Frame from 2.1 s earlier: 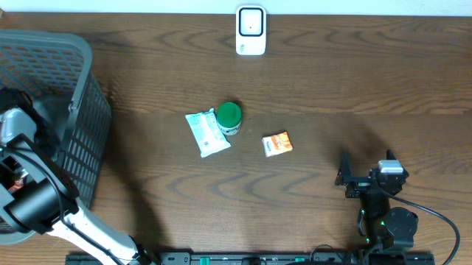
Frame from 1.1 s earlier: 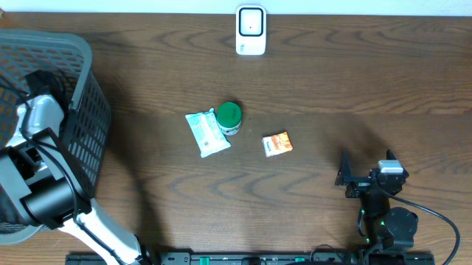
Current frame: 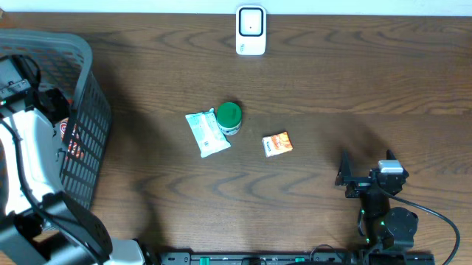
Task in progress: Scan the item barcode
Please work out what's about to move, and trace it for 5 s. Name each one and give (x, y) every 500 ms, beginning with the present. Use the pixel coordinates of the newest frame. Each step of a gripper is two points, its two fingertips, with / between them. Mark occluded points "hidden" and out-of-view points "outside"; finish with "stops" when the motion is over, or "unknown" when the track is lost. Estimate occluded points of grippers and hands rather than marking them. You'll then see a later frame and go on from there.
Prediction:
red-orange candy bar: (71, 131) (73, 131) (77, 132) (125, 118) (180, 100) (235, 83) (278, 114) (316, 150) stops
robot's left gripper: (23, 125)/(56, 109) (55, 134)/(85, 122) (69, 129)/(85, 122) (64, 127)/(68, 125) (36, 69)/(39, 68) (237, 77)/(238, 77) (305, 129)/(307, 131) (303, 134)/(311, 140) (276, 69)/(305, 90) (75, 8)/(147, 9) (31, 32)/(98, 20)
robot's right gripper: (344, 151)/(385, 150) (344, 151)/(385, 150) (344, 151)/(385, 150) (344, 151)/(385, 150) (344, 151)/(385, 150) (344, 151)/(385, 150) (344, 151)/(385, 150) (344, 151)/(385, 150) (344, 151)/(385, 150) (344, 147)/(386, 145) (337, 127)/(375, 122)

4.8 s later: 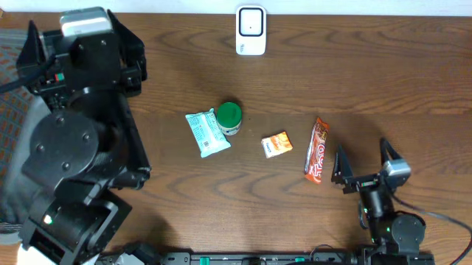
robot's left gripper: (34, 26)/(104, 16) (24, 35)/(89, 21) outside/(62, 35) (5, 58)/(70, 40) (15, 57)/(78, 41) (14, 57)/(78, 41) (1, 66)/(67, 48) stops
robot's right gripper: (339, 144)/(379, 138) (300, 86)/(334, 81) (217, 63)/(238, 71) (227, 73)/(251, 104) (219, 79)/(245, 106) (215, 100)/(240, 124) (219, 117)/(234, 130) (218, 119)/(240, 122) (214, 119)/(248, 122) (217, 114)/(250, 121) (219, 117)/(249, 126)

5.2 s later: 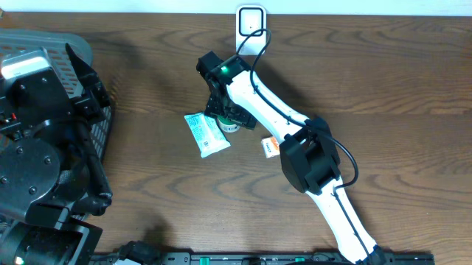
white jar with green lid: (229, 116) (232, 118) hidden hidden hidden hidden (256, 16) (250, 24) hidden hidden hidden
robot's left gripper: (1, 67)/(66, 49) (0, 67)/(66, 48) (1, 67)/(66, 48) (1, 67)/(67, 49) (3, 68)/(68, 50) (4, 69)/(69, 51) (23, 58)/(84, 44) (23, 57)/(85, 43) (20, 52)/(83, 37) (28, 48)/(91, 36) (29, 47)/(91, 35)
robot's right gripper: (219, 117)/(248, 126) (223, 121)/(243, 127) (241, 102)/(261, 107) (261, 1)/(289, 8) outside (239, 3)/(260, 2) (243, 12)/(263, 10) (240, 30)/(259, 24) (372, 39)/(399, 45) outside outside

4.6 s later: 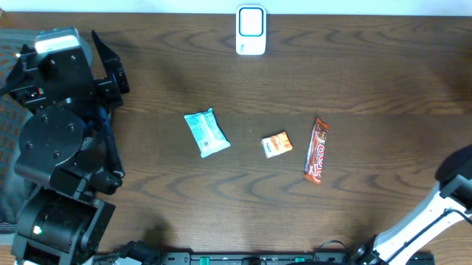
red-orange candy bar: (316, 150) (316, 150) (316, 150) (316, 150) (316, 150) (316, 150) (316, 150) (294, 139) (273, 127) (251, 116) (244, 134)
small orange and white packet: (277, 144) (277, 144) (277, 144) (277, 144) (277, 144) (277, 144) (277, 144) (269, 144) (261, 144) (253, 144) (253, 145)
robot's left gripper: (29, 48)/(91, 36) (28, 47)/(91, 35) (28, 47)/(91, 34) (25, 44)/(89, 32) (25, 44)/(89, 32) (25, 44)/(89, 32) (25, 44)/(89, 32) (23, 45)/(88, 32) (17, 49)/(83, 35) stops
robot's right gripper: outside outside (471, 137)/outside outside (337, 76)/(365, 87) (303, 104)/(328, 112) (307, 121)/(325, 125) (315, 131)/(323, 132) (294, 119)/(294, 119) (243, 95)/(243, 95) (240, 114)/(240, 114)

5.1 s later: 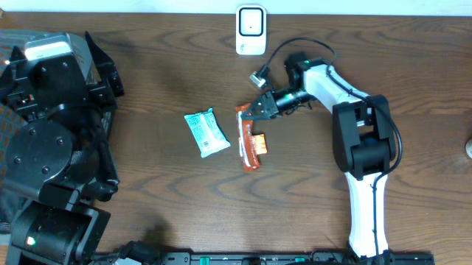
red-orange candy bar: (247, 138) (256, 133) (256, 133) (254, 132) (252, 131) (251, 131) (251, 131) (251, 131) (253, 131) (257, 115) (263, 95)
robot's left gripper: (19, 50)/(84, 37) (34, 42)/(97, 32) (46, 37)/(106, 28) (46, 36)/(106, 28) (38, 40)/(100, 30) stops
robot's right gripper: (244, 117)/(244, 117) (263, 114)/(272, 115) (264, 112)/(280, 121) (256, 121)/(286, 129) (266, 109)/(297, 116) (251, 110)/(277, 103) (238, 125)/(261, 114) (240, 128)/(258, 119) (243, 131)/(254, 125) (250, 125)/(250, 125) (257, 92)/(257, 92)

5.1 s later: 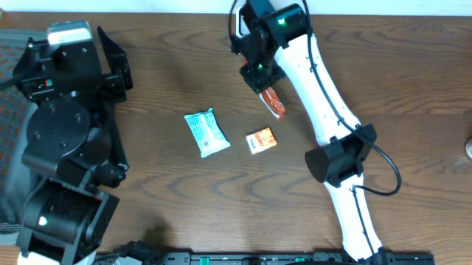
red-orange candy bar: (264, 91) hidden (245, 0) (240, 1) (243, 20) (241, 22) (240, 23) (239, 24) hidden hidden hidden
robot's left gripper: (32, 42)/(95, 32) outside/(65, 46) outside/(61, 52) (15, 68)/(80, 58) (53, 54)/(109, 53) (72, 47)/(122, 50) (72, 50)/(122, 52) (72, 49)/(122, 52) (59, 46)/(113, 48) (41, 48)/(101, 42) (58, 40)/(118, 39)
robot's right gripper: (256, 84)/(256, 84) (239, 13)/(239, 13) outside outside (236, 14)/(236, 14) (233, 17)/(233, 17) (232, 14)/(232, 14) (231, 22)/(231, 22) (263, 23)/(263, 23) (413, 70)/(413, 70) (453, 130)/(453, 130)

